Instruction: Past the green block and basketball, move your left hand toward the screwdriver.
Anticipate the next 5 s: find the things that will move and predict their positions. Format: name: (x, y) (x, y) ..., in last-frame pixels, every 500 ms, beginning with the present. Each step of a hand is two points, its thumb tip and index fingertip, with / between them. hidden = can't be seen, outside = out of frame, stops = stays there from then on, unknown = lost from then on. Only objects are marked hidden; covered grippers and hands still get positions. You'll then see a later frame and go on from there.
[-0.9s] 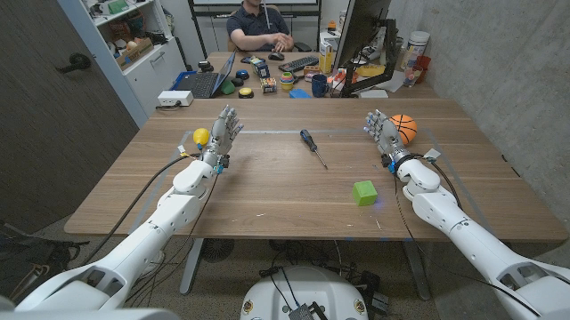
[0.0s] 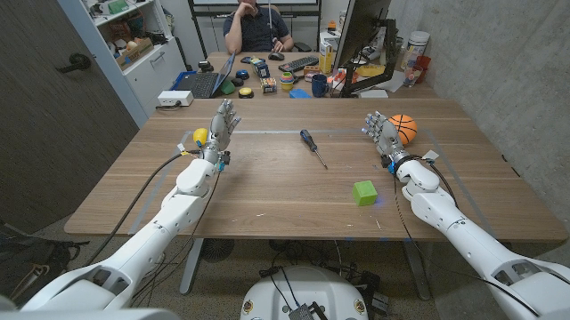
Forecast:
left robot hand: (231, 103)/(226, 100) (233, 85)/(230, 75) (236, 68)/(235, 52) (253, 52)/(246, 35) (270, 45)/(264, 24) (286, 50)/(280, 25) (305, 62)/(297, 37) (313, 84)/(313, 57) (316, 104)/(320, 77) (311, 118)/(324, 92) (309, 129)/(325, 102)

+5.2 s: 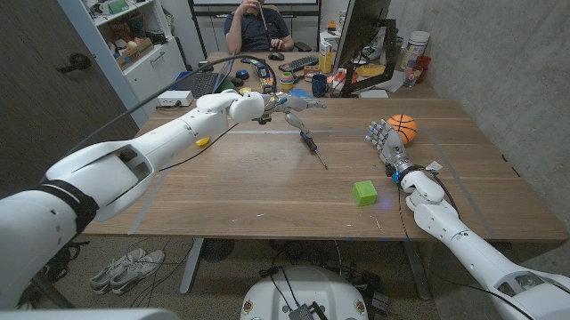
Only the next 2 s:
left robot hand: (308, 133)/(325, 107) (306, 142)/(324, 115) (304, 145)/(322, 123) stops

